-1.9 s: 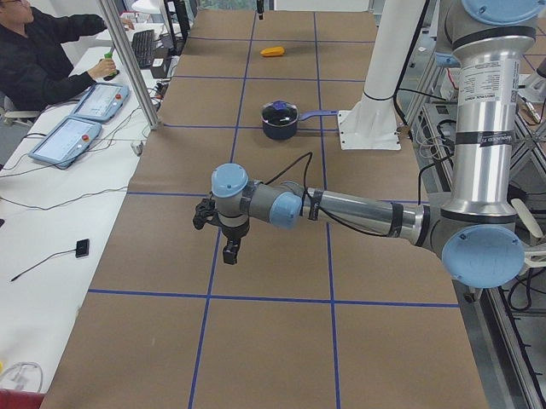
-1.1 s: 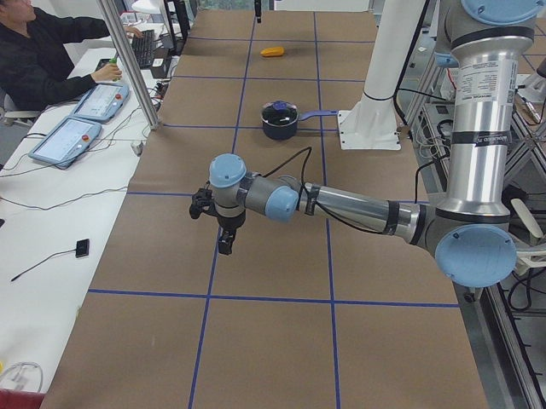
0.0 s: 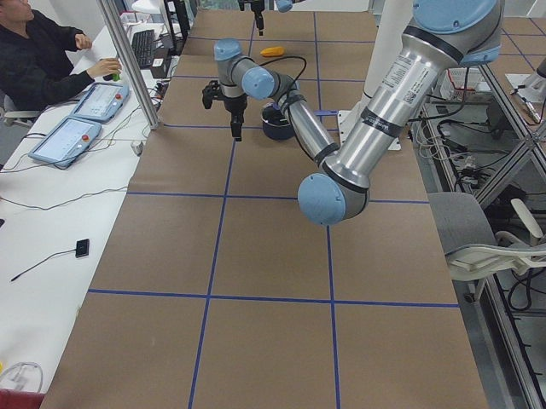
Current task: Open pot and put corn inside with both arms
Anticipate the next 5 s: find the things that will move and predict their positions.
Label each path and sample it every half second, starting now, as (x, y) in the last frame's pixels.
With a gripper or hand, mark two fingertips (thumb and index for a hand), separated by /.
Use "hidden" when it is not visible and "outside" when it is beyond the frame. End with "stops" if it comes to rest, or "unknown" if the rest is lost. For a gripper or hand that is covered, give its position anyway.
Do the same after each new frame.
yellow corn cob: (272, 52) hidden hidden hidden hidden hidden hidden hidden hidden (262, 55) (261, 54)
hand on the left: (115, 60)/(121, 66) (112, 62)/(118, 68) (108, 65)/(115, 70) stops
hand on the right: (84, 46)/(89, 46) (71, 37)/(73, 34) (58, 27)/(57, 21) (45, 18)/(41, 9) (46, 16)/(41, 8) (47, 17)/(42, 8) stops
robot's left gripper: (239, 140)/(242, 123) (255, 117)/(256, 102) (262, 107)/(263, 93) (263, 106)/(264, 92) (264, 106)/(264, 93) (264, 107)/(264, 93) (264, 107)/(264, 94) (264, 108)/(265, 94) (272, 108)/(273, 95) (280, 110)/(281, 97) (280, 113)/(282, 100)
robot's right gripper: (262, 35)/(260, 28) (265, 40)/(261, 33) (270, 49)/(266, 40) (275, 51)/(270, 43) (277, 53)/(272, 45) (278, 54)/(273, 47) (278, 55)/(275, 49) (275, 55)/(273, 51) (270, 57)/(267, 53) stops

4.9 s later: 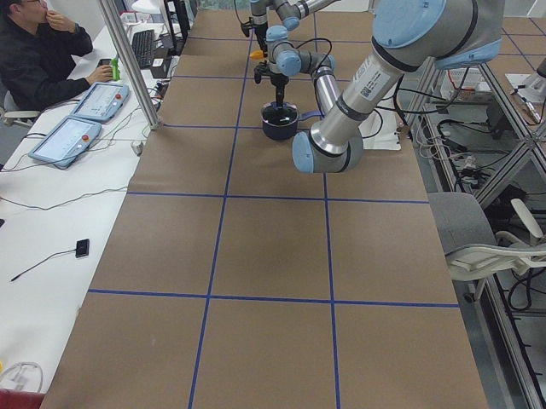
glass lid with blue knob: (280, 111) (279, 111) (274, 110) (269, 110) (261, 118) (252, 130) (248, 144) (244, 159) (241, 181) (245, 203) (247, 213)
yellow corn cob: (261, 55) (260, 54) hidden hidden hidden hidden hidden hidden hidden (278, 124) (278, 124)
robot's left gripper: (281, 112)/(282, 99) (280, 114)/(282, 102) (279, 111)/(281, 102) (272, 109)/(273, 99) (261, 118)/(263, 108) (252, 131)/(255, 120) (245, 141)/(249, 130) (242, 148)/(246, 137) (240, 182)/(246, 169) (243, 213)/(249, 200) (245, 217)/(251, 204)
robot's right gripper: (266, 57)/(264, 53) (266, 56)/(263, 53) (262, 55)/(260, 51) (265, 61)/(262, 57) (270, 76)/(268, 72) (276, 90)/(275, 87) (279, 103)/(279, 99) (289, 111)/(288, 106) (287, 108)/(284, 99) (280, 99)/(278, 91) (276, 95)/(274, 88)

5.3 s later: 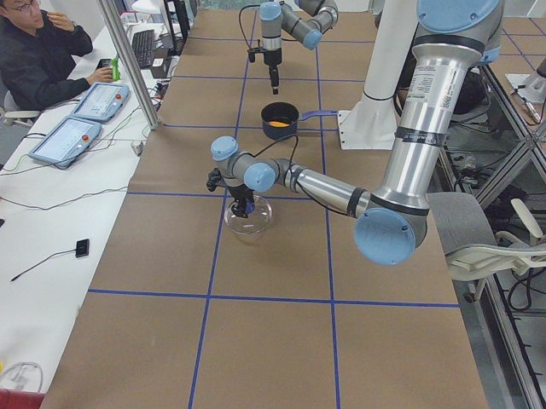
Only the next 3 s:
hand on the right: (54, 22)/(48, 14) (53, 21)/(47, 14) (52, 21)/(46, 13) (75, 28)/(75, 25) (107, 31)/(114, 30) (136, 26)/(146, 23) (141, 29)/(151, 27)
robot's left gripper: (246, 217)/(252, 203) (240, 222)/(248, 202) (233, 262)/(242, 237) (236, 280)/(246, 254) (236, 282)/(246, 255) (237, 284)/(247, 257) (237, 287)/(247, 260)
robot's right gripper: (275, 94)/(273, 87) (266, 87)/(265, 80) (251, 70)/(249, 63) (242, 49)/(243, 41) (246, 26)/(246, 18) (261, 18)/(261, 12) (269, 12)/(269, 5)

